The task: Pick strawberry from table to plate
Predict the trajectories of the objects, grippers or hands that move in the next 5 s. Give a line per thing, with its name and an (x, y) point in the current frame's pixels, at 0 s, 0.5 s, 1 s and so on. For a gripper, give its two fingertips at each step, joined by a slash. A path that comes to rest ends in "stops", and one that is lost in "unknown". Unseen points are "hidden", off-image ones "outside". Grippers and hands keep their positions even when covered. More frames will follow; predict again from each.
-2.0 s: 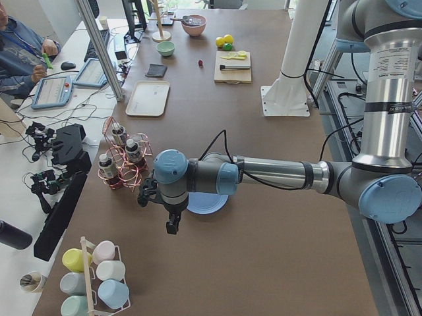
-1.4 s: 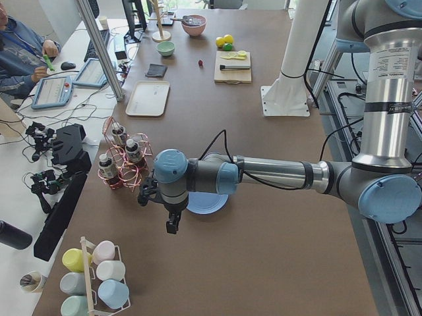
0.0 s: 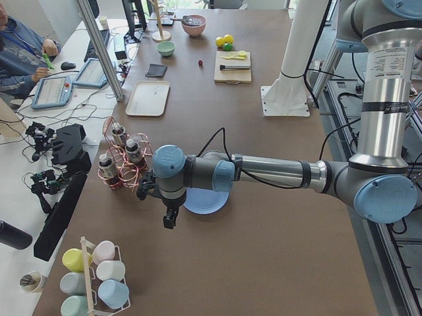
blue plate: (204, 196) (204, 196) (204, 196) (204, 194) (204, 191) (204, 188) (205, 187) (205, 182) (203, 173) (201, 164) (200, 148)
robot's left gripper: (172, 224)/(180, 201) (168, 221)/(176, 199) (161, 207)/(170, 184) (155, 197)/(166, 176) (155, 205)/(165, 184) (164, 216)/(174, 198) (180, 221)/(190, 203) (192, 221)/(198, 209) (195, 217)/(198, 212) (194, 206)/(195, 204) (188, 166)/(188, 165)

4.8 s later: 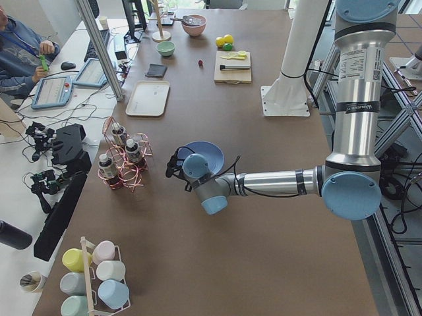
blue plate: (200, 159) (198, 132) (196, 107) (198, 103) (200, 99) stops
robot's left gripper: (191, 182)/(192, 181) (186, 146)/(186, 145) (191, 121)/(191, 120) (198, 110)/(198, 109) (197, 110)/(197, 110) (196, 112)/(197, 106) (190, 118)/(194, 105) (174, 140)/(182, 126) (156, 182)/(168, 164) (166, 208)/(177, 188) (167, 208)/(178, 187)
robot's right gripper: (207, 10)/(205, 4) (207, 10)/(205, 4) (206, 10)/(205, 4) (206, 10)/(204, 4) (205, 10)/(204, 4) (205, 10)/(204, 4) (199, 17)/(199, 10) (195, 31)/(195, 24) (193, 46)/(195, 38) (193, 58)/(195, 52) (196, 65)/(198, 59)

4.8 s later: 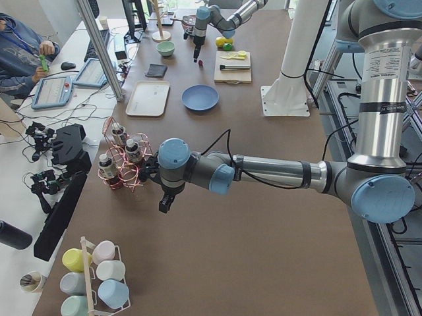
red strawberry: (200, 63) (200, 63) (200, 63) (199, 64) (197, 69) (199, 82) (202, 94) stops
robot's left gripper: (167, 208)/(178, 188) (167, 207)/(178, 187) (167, 207)/(178, 187) (166, 207)/(178, 187) (167, 208)/(178, 188) (167, 208)/(178, 188) (168, 208)/(179, 187) (172, 206)/(183, 186) (173, 207)/(183, 186) (174, 208)/(184, 187) (176, 211)/(186, 190)
robot's right gripper: (194, 63)/(197, 57) (197, 66)/(199, 60) (197, 66)/(199, 62) (197, 65)/(198, 62) (193, 71)/(194, 69) (193, 88)/(196, 87) (198, 97)/(200, 95) (199, 99)/(202, 97) (197, 99)/(200, 96) (192, 94)/(199, 89) (187, 70)/(193, 64)

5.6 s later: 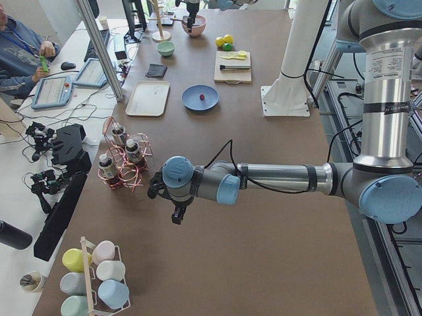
robot's left gripper: (180, 218)/(188, 196) (176, 218)/(186, 196) (166, 217)/(178, 196) (172, 223)/(183, 201) (175, 226)/(186, 203) (176, 226)/(186, 204) (175, 227)/(186, 204) (175, 235)/(186, 212) stops
robot's right gripper: (190, 33)/(193, 24) (197, 15)/(197, 6) (205, 6)/outside (210, 9)/(208, 3) (207, 4)/outside (210, 3)/outside stops

